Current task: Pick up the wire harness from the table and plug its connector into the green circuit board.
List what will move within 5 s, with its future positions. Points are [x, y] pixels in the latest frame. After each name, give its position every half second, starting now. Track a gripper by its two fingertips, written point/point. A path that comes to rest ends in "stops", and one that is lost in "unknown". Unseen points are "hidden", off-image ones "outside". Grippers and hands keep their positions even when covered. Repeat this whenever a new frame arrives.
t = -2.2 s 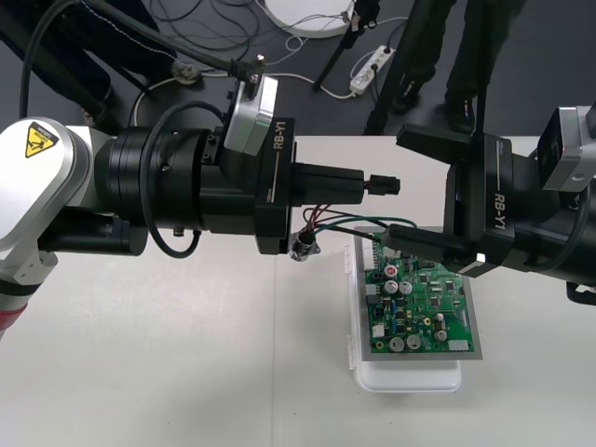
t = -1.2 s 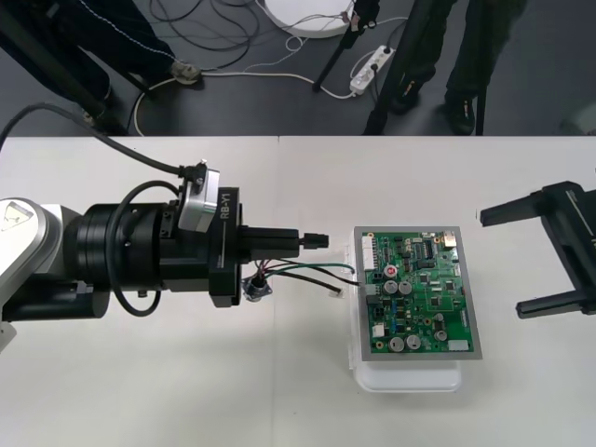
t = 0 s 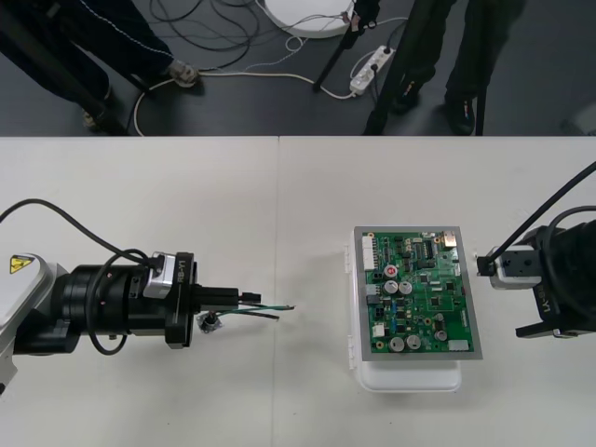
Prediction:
wire harness with connector: [242, 311] [264, 309] [285, 306] [306, 304] [311, 305] [313, 303] [314, 303] [316, 303] stops
left gripper: [238, 292]/[238, 302] [263, 291]/[263, 300] [287, 290]/[287, 299] [312, 289]/[311, 298] [321, 291]/[320, 300] [330, 289]/[329, 298] [334, 289]/[334, 298] [338, 289]/[338, 299] [340, 290]/[340, 300] [343, 291]/[342, 301] [344, 292]/[344, 302]
right gripper: [495, 255]/[517, 332] [488, 258]/[505, 332] [481, 261]/[493, 331] [475, 264]/[481, 331] [469, 257]/[477, 323] [468, 260]/[476, 326] stops

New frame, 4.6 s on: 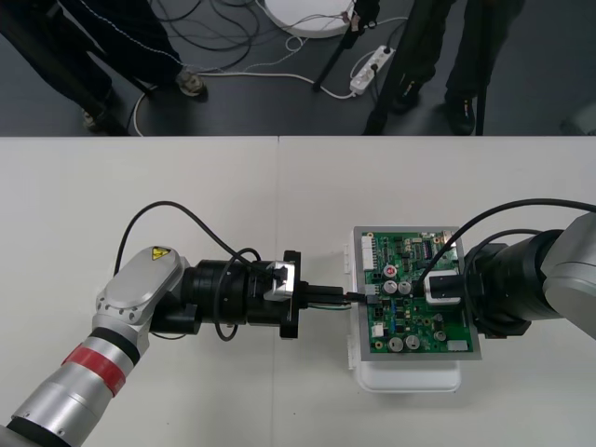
left gripper: [344, 291]/[343, 301] [345, 292]/[345, 302] [346, 293]/[345, 302] [348, 294]/[347, 303] [350, 294]/[349, 304] [352, 294]/[352, 304] [353, 294]/[353, 305] [352, 291]/[352, 308] [337, 276]/[338, 328] [296, 269]/[296, 341] [241, 274]/[236, 345]
right gripper: [467, 262]/[474, 328] [467, 262]/[474, 328] [467, 262]/[474, 328] [467, 262]/[474, 328] [467, 262]/[474, 328] [467, 262]/[474, 328] [467, 262]/[474, 328] [467, 262]/[474, 328] [469, 263]/[477, 331] [494, 253]/[500, 324] [526, 238]/[535, 316]

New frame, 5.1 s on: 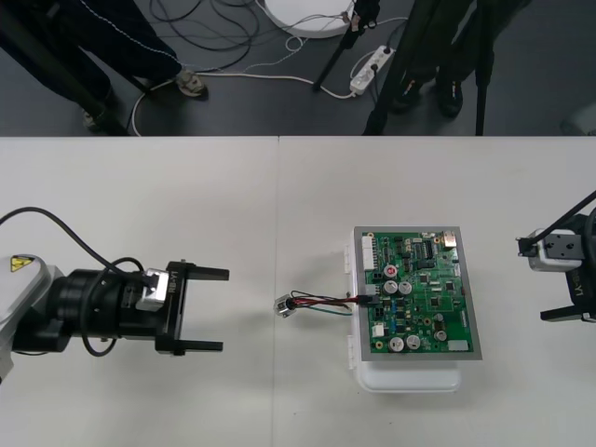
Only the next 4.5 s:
left gripper: [229, 275]/[223, 346] [160, 268]/[146, 344] [125, 250]/[102, 333] [98, 235]/[63, 325] [79, 228]/[34, 321] stops
right gripper: [532, 236]/[541, 316] [553, 229]/[571, 316] [594, 233]/[594, 321] outside outside outside outside outside outside outside

